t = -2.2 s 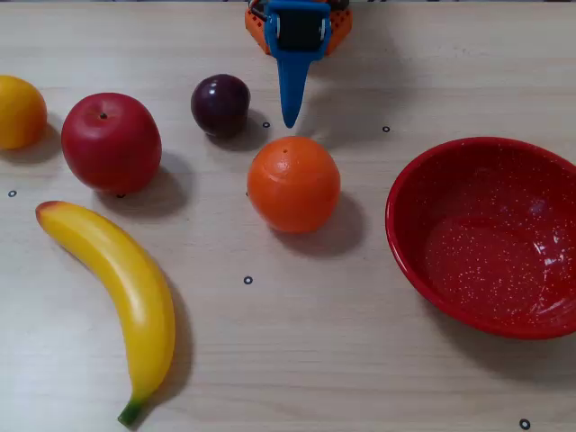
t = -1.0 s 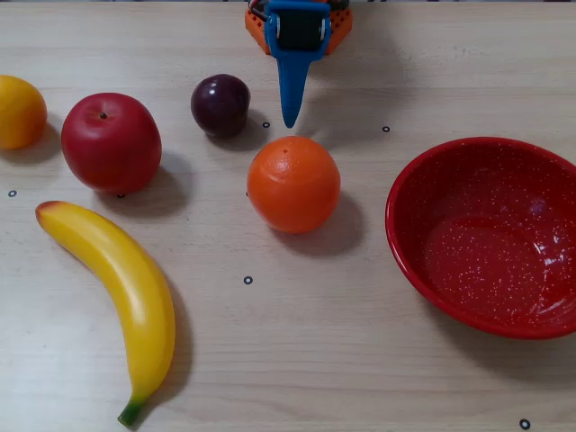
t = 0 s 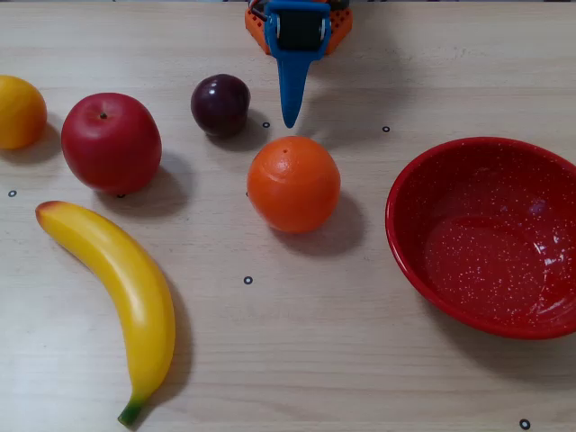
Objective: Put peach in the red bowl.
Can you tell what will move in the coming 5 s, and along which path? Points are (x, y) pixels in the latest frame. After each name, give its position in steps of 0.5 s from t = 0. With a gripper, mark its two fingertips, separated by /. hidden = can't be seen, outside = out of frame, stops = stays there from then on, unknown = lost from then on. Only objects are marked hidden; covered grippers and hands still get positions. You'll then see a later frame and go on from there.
blue robot gripper: (289, 123)/(290, 126) (289, 123)/(290, 126) (289, 123)/(290, 126) (287, 112)/(288, 115) (273, 64)/(274, 66) (259, 23)/(261, 24) outside (118, 8)/(113, 8) (61, 21)/(48, 28) (35, 33)/(13, 58) (22, 41)/(0, 80)

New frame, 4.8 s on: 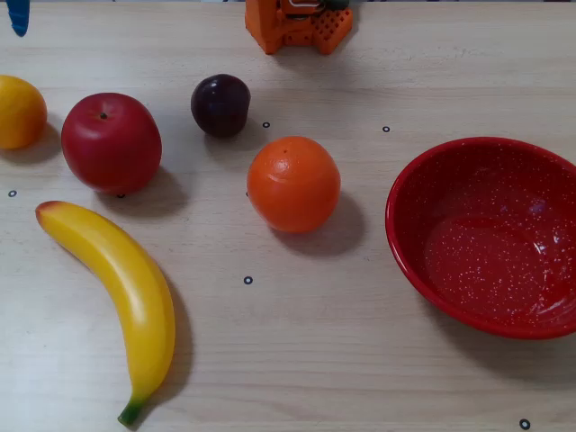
yellow-orange peach: (12, 112) (12, 112) (12, 112) (12, 111) (13, 111) (14, 111) (15, 111) (15, 111) (17, 111) (16, 109) (3, 94)
blue robot gripper: (22, 35)/(0, 72) (23, 50)/(0, 93) (25, 66)/(0, 113) (29, 78)/(0, 127) (32, 86)/(0, 135) (32, 90)/(0, 140) (32, 94)/(0, 144) (31, 94)/(0, 144) (30, 93)/(0, 144) (26, 91)/(1, 143) (12, 75)/(0, 126)

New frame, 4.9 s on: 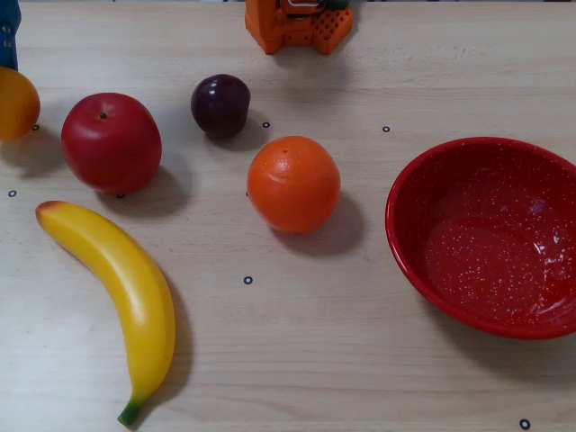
yellow-orange peach: (4, 104) (1, 51) (11, 26) (76, 56) (197, 103) (319, 149) (444, 153) (491, 171) (497, 194) (493, 204) (489, 215)
blue robot gripper: (13, 85)/(0, 138) (7, 32)/(0, 81) (14, 4)/(4, 57) (70, 32)/(72, 88) (168, 86)/(224, 129) (266, 140)/(377, 170) (386, 167)/(514, 169) (437, 179)/(556, 188) (444, 198)/(560, 211) (441, 202)/(558, 212) (437, 205)/(555, 213)

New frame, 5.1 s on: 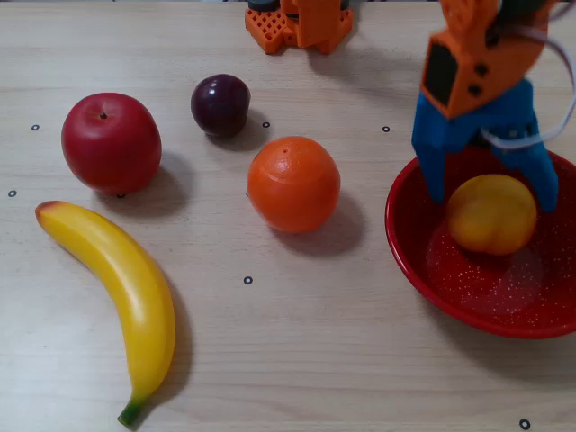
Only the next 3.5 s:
blue robot gripper: (438, 201)/(549, 211) (414, 154)/(428, 155) (340, 83)/(349, 81) (297, 19)/(301, 19) (285, 12)/(288, 13) (287, 84)/(289, 86) (290, 124)/(292, 126) (292, 131)/(293, 133)

